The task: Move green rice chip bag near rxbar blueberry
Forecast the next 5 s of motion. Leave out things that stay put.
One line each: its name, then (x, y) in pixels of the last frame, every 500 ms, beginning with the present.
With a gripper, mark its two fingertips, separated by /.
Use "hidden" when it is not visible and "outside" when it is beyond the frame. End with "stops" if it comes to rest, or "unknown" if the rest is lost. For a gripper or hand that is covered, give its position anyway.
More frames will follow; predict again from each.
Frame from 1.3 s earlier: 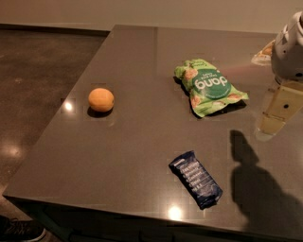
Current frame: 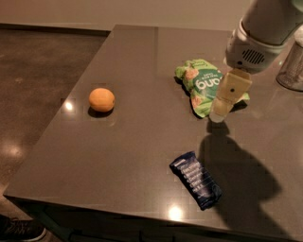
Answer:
green rice chip bag: (209, 87) (209, 87) (209, 87) (209, 87) (209, 87) (209, 87) (209, 87) (206, 85) (197, 84) (207, 90) (216, 104)
robot gripper: (215, 120)/(225, 61) (197, 104)/(223, 58) (188, 93)/(226, 58) (185, 87)/(229, 60) (186, 87)/(231, 62) (189, 89)/(224, 68) (193, 90)/(217, 74) (193, 91)/(208, 78) (186, 90)/(199, 78) (195, 97)/(208, 84) (202, 111)/(216, 98)

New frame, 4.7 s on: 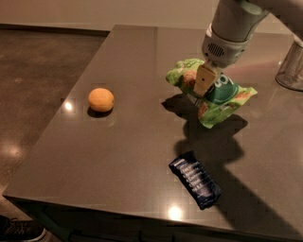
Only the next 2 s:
green rice chip bag: (211, 92) (218, 110) (224, 131) (223, 142) (223, 144)
robot gripper: (198, 99)/(211, 86) (204, 117)/(218, 104) (207, 138)/(222, 123) (206, 146)/(223, 130) (204, 142)/(229, 125)

